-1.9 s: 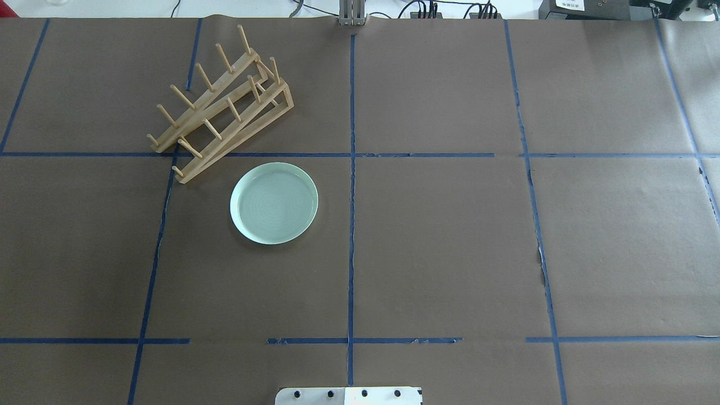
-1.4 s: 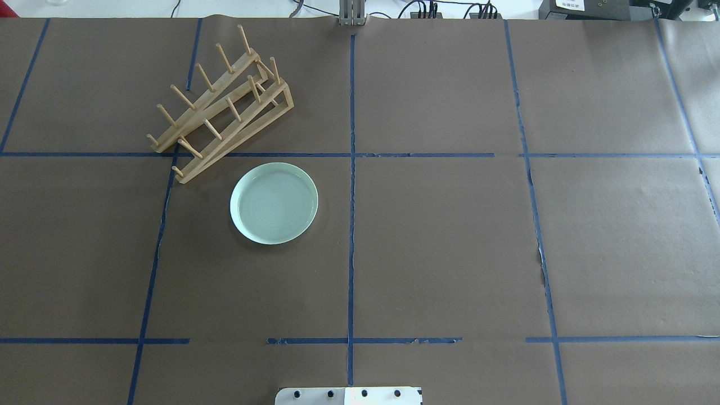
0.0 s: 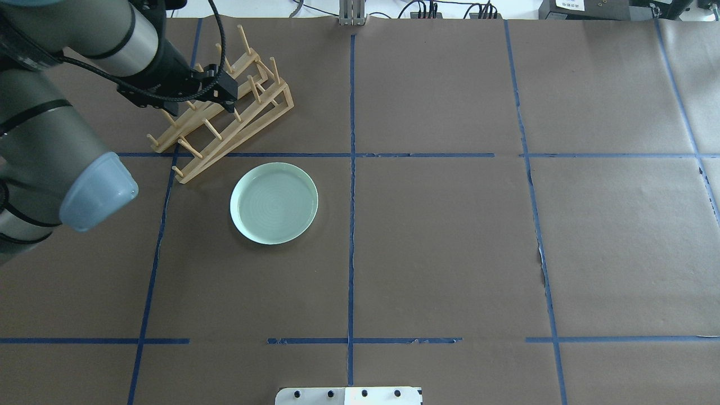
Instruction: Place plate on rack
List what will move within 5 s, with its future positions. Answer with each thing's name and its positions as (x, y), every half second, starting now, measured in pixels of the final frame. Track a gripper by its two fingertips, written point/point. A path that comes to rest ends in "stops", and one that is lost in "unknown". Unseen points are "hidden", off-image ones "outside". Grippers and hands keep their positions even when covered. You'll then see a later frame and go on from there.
pale green plate: (274, 204) (274, 204) (274, 204) (274, 204) (274, 204) (274, 204) (274, 204) (274, 204) (275, 210) (270, 195) (251, 145)
robot's left gripper: (180, 111)/(231, 108) (229, 152)/(278, 152) (264, 181)/(309, 181) (287, 201)/(329, 199) (294, 210)/(334, 208) (299, 211)/(331, 209) (302, 213)/(332, 212) (305, 214)/(330, 213) (316, 214)/(319, 214) (320, 205)/(323, 205) (305, 144)/(307, 144)

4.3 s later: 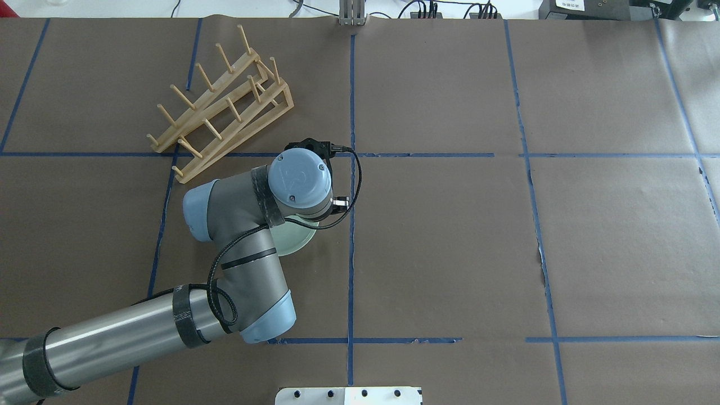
pale green plate: (278, 215) (259, 165) (240, 113) (225, 29) (223, 8) (223, 2) (228, 6) (234, 16) (242, 30) (244, 37) (244, 43)
robot's left gripper: (318, 212)/(321, 212) (315, 175)/(317, 175) (280, 84)/(282, 84) outside outside outside outside outside outside outside (232, 3)/(232, 2)

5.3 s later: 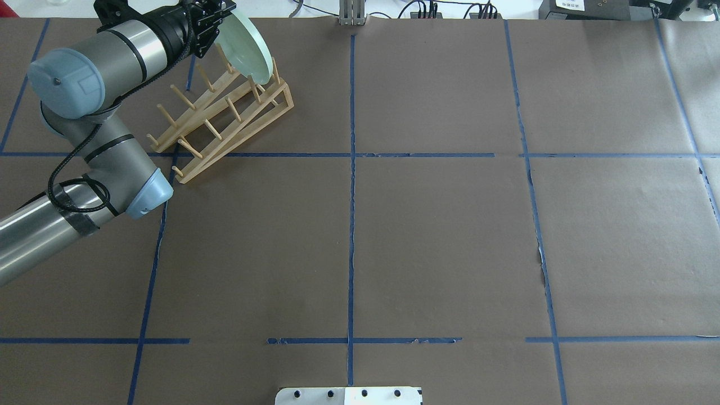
robot's left gripper: (232, 5)/(232, 4) (232, 9)/(232, 8) (230, 22)/outside (225, 33)/outside (213, 30)/(237, 2) (182, 29)/(223, 21) (117, 23)/(163, 27) (47, 14)/(97, 31) outside/(24, 48) outside outside

